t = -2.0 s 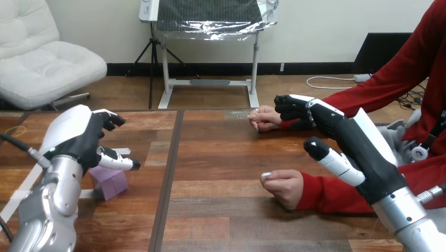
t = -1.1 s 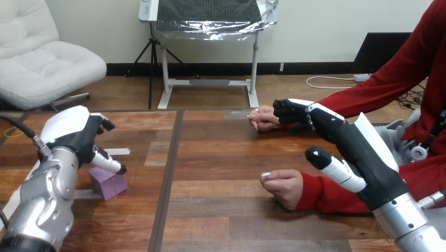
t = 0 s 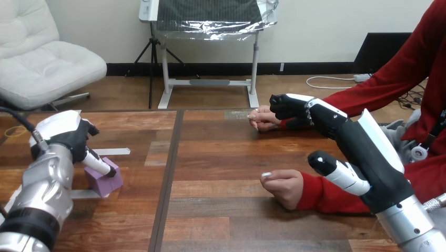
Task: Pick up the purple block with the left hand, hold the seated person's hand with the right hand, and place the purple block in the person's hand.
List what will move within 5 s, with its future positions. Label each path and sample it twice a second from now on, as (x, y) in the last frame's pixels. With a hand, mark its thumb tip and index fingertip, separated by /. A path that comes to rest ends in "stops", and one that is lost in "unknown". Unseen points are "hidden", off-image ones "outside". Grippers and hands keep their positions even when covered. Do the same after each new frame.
left robot hand: (114, 173)/(98, 132) (117, 179)/(100, 139) (115, 188)/(97, 152) (114, 195)/(95, 162) (116, 193)/(94, 164) (115, 191)/(93, 164) (116, 191)/(96, 164) (117, 191)/(98, 164) (117, 190)/(100, 163) (115, 188)/(101, 161) (114, 185)/(102, 159)

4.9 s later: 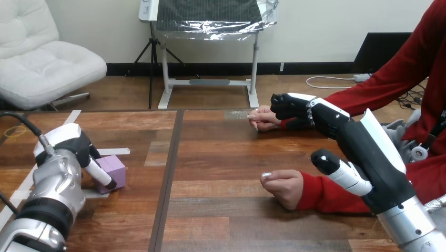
purple block: (108, 174) (109, 173) (110, 171) (112, 169) (115, 164) (119, 158) (121, 147) (123, 135) (133, 129) (145, 123) (150, 118)
left robot hand: (114, 186)/(102, 159) (115, 183)/(102, 156) (117, 183)/(103, 155) (119, 182)/(104, 154) (123, 177)/(108, 150) (126, 172)/(111, 145) (129, 162)/(112, 136) (132, 150)/(111, 125) (143, 145)/(120, 118) (154, 139)/(132, 112) (160, 135)/(138, 107)
right robot hand: (313, 155)/(272, 99) (313, 155)/(272, 99) (313, 155)/(272, 99) (313, 155)/(272, 99) (313, 155)/(272, 99) (312, 156)/(272, 99) (307, 158)/(272, 106) (301, 161)/(273, 114) (293, 159)/(275, 116) (290, 146)/(281, 103) (295, 136)/(293, 90)

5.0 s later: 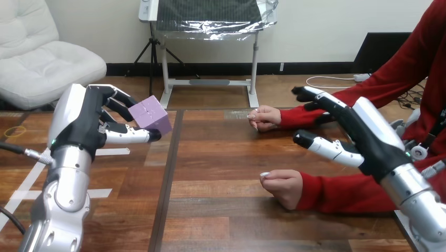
purple block: (150, 118) (156, 121) (159, 121) stops
left robot hand: (160, 135)/(138, 107) (164, 139)/(143, 109) (167, 138)/(145, 109) stops
right robot hand: (295, 136)/(293, 90) (301, 139)/(301, 94) (303, 152)/(305, 109) (306, 166)/(309, 122) (309, 175)/(310, 130) (311, 182)/(311, 135) (313, 190)/(311, 140) (313, 198)/(309, 146) (314, 208)/(306, 157) (316, 219)/(304, 168) (319, 225)/(306, 173)

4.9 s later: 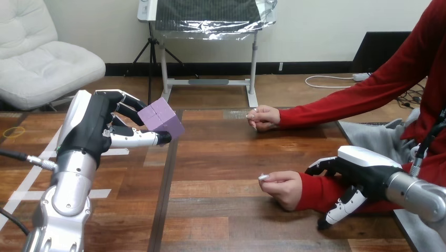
right robot hand: (319, 226)/(306, 173) (321, 221)/(307, 174) (319, 216)/(309, 173) (316, 212)/(314, 172) (314, 208)/(317, 172) (312, 207)/(318, 172) (310, 206)/(319, 172) (310, 205)/(320, 171) (310, 203)/(319, 168) (311, 199)/(318, 165) (309, 193)/(317, 159)
human hand (nearer) on the right: (260, 178)/(262, 184) (259, 180)/(262, 186) (257, 181)/(261, 186) (254, 181)/(259, 187) (253, 181)/(257, 187) (253, 180)/(257, 186) (252, 180)/(256, 186) (252, 179)/(256, 186) (250, 181)/(254, 188) (249, 179)/(253, 186) (246, 168)/(245, 182)

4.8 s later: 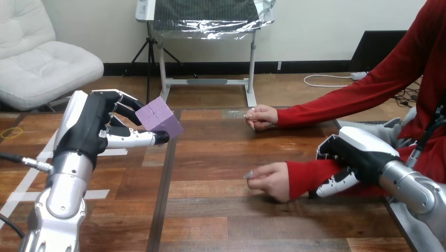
purple block: (159, 120) (160, 120) (160, 121) (163, 122) (164, 123) (166, 124) (177, 129) (191, 127) (200, 123) (202, 121) (204, 122)
left robot hand: (168, 137)/(146, 108) (168, 138)/(146, 109) (169, 139)/(147, 110) (172, 140)/(149, 111) (173, 140)/(150, 111) (175, 141)/(152, 114) (185, 147)/(164, 119) (198, 143)/(179, 117) (207, 138)/(187, 111) (210, 137)/(190, 109) (212, 137)/(192, 110)
right robot hand: (309, 196)/(317, 162) (308, 187)/(316, 153) (307, 179)/(316, 144) (309, 176)/(317, 140) (309, 176)/(317, 141) (309, 178)/(317, 142) (306, 175)/(315, 140) (300, 171)/(308, 135) (294, 170)/(301, 134) (287, 167)/(295, 131) (279, 160)/(287, 125)
human hand (nearer) on the right: (246, 176)/(249, 184) (245, 153)/(237, 178) (244, 131)/(226, 172) (246, 123)/(226, 170) (247, 124)/(226, 170) (246, 127)/(227, 170) (245, 124)/(225, 166) (239, 119)/(219, 164) (236, 114)/(212, 168) (235, 103)/(204, 162) (225, 96)/(194, 155)

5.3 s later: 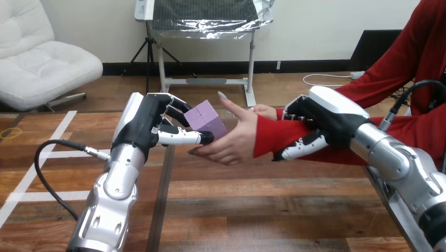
left robot hand: (213, 138)/(193, 111) (215, 136)/(195, 109) (214, 140)/(195, 113) (216, 141)/(196, 116) (218, 139)/(198, 114) (219, 138)/(200, 113) (221, 137)/(202, 111) (224, 129)/(205, 106) (227, 114)/(210, 97) (223, 100)/(213, 90) (213, 88)/(215, 86)
right robot hand: (273, 157)/(283, 121) (268, 153)/(277, 117) (266, 154)/(274, 117) (265, 155)/(273, 118) (265, 155)/(273, 118) (266, 155)/(274, 117) (267, 154)/(275, 116) (267, 154)/(275, 116) (264, 155)/(273, 116) (262, 157)/(271, 117) (260, 159)/(268, 118)
human hand (nearer) on the right: (219, 93)/(190, 152) (210, 93)/(190, 144) (207, 97)/(195, 147) (208, 100)/(199, 149) (211, 98)/(202, 147) (212, 97)/(203, 146) (214, 95)/(205, 145) (215, 93)/(207, 143) (214, 94)/(208, 141) stops

